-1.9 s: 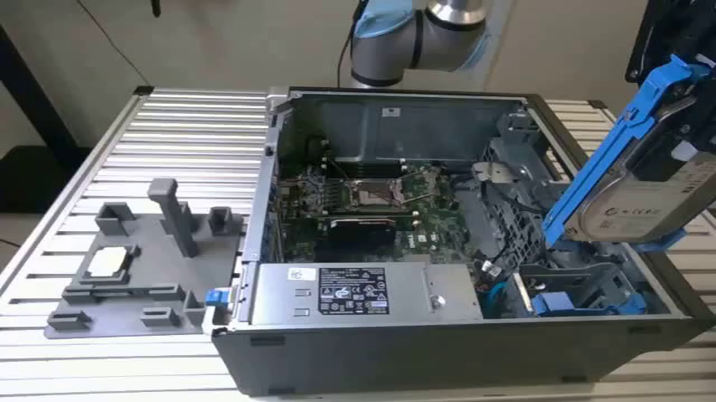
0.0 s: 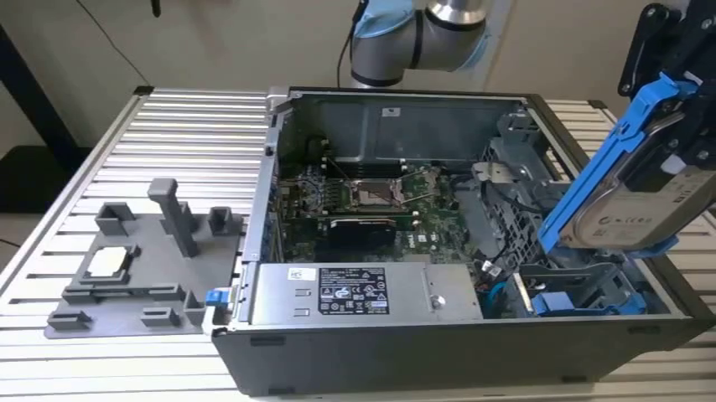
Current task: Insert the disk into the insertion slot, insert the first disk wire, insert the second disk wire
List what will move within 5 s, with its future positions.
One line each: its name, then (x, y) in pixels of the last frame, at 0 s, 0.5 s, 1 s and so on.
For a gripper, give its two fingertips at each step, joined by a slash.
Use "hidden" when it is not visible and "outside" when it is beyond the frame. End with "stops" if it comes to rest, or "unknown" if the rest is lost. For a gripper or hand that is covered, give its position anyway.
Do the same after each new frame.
hard disk in blue caddy: (635, 174) (631, 181) (627, 187) (623, 193) (619, 200) (616, 206) (612, 212) (609, 217) (606, 221) (604, 224) (601, 227)
gripper: (620, 167)/(639, 188) (618, 173)/(636, 194) (616, 179)/(633, 200) (612, 186)/(629, 208) (608, 193)/(624, 215) (604, 200)/(620, 221) (601, 205)/(616, 226) (599, 209)/(614, 231) (596, 214)/(611, 235) (593, 217)/(608, 238) (591, 218)/(605, 239)

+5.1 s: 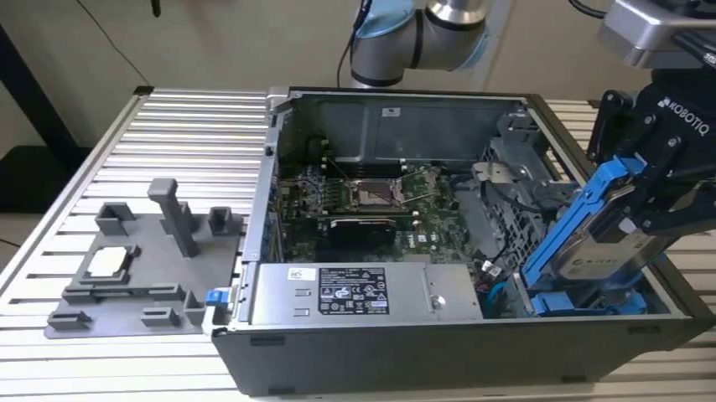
hard disk in blue caddy: (601, 228) (598, 233) (596, 237) (593, 242) (589, 248) (586, 253) (582, 258) (579, 262) (578, 262) (566, 288) (560, 298)
gripper: (590, 219)/(604, 240) (587, 223)/(601, 244) (584, 227)/(597, 248) (579, 233)/(591, 253) (574, 239)/(586, 259) (569, 244)/(580, 263) (564, 248)/(575, 268) (560, 253)/(571, 273) (560, 254)/(571, 273) (558, 251)/(572, 275) (556, 244)/(577, 281)

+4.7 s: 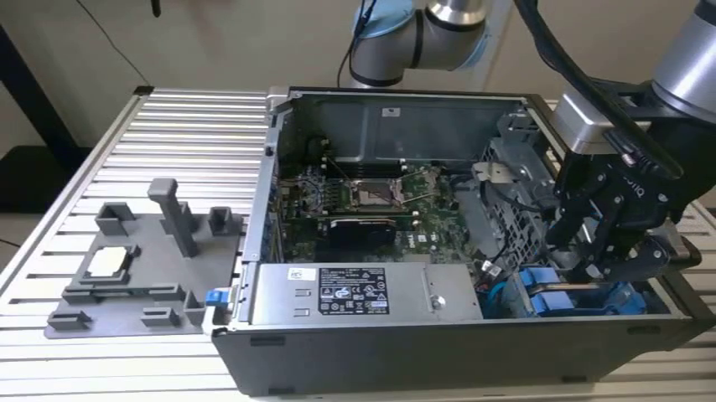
gripper: (557, 247)/(575, 278) (557, 244)/(578, 281) (561, 238)/(583, 275) (566, 234)/(590, 271) (568, 232)/(592, 269) (580, 232)/(605, 268) (594, 231)/(620, 267) (600, 229)/(626, 264) (605, 227)/(632, 262) stops

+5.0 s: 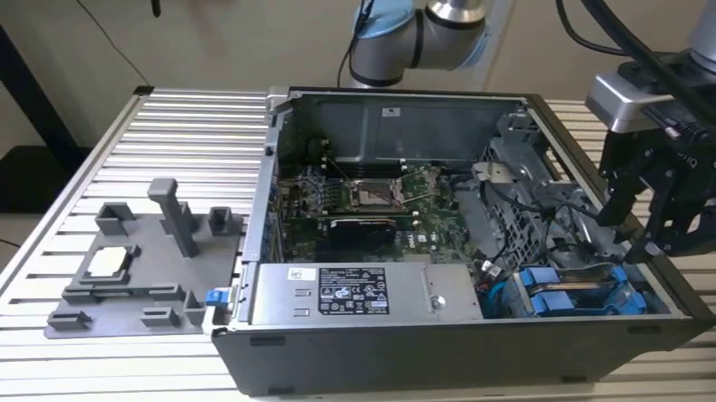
gripper: (609, 225)/(636, 260) (610, 224)/(638, 259) (609, 224)/(638, 258) (610, 224)/(641, 257) (614, 224)/(645, 258) (618, 223)/(650, 257) (616, 221)/(648, 254) (614, 221)/(645, 252) (614, 221)/(645, 252) (617, 225)/(641, 249) (620, 230)/(636, 245)

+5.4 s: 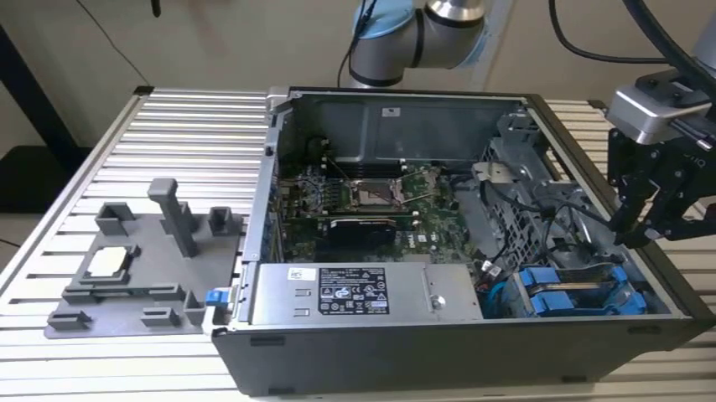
black disk wire with connector: (577, 209) (579, 208) (579, 208) (577, 209) (575, 210) (572, 212) (568, 215) (564, 218) (560, 221) stops
gripper: (619, 230)/(635, 246) (619, 230)/(635, 246) (623, 234)/(630, 241) (623, 234)/(630, 241) (620, 235)/(627, 242) (609, 236)/(615, 243) (600, 241)/(606, 248) (596, 249)/(603, 257) (599, 260)/(606, 268) (598, 260)/(604, 268) (596, 256)/(602, 264)

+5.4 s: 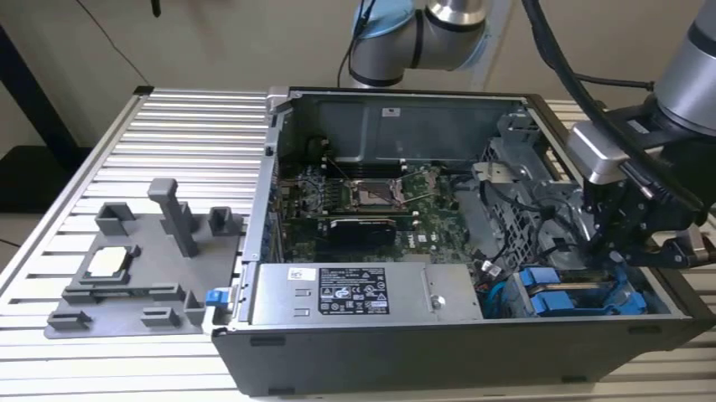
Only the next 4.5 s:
gripper: (596, 257)/(601, 264) (595, 259)/(600, 267) (593, 262)/(598, 270) (593, 263)/(598, 270) (593, 264)/(598, 271) (594, 264)/(599, 272) (594, 266)/(599, 273) (592, 269)/(597, 276) stops

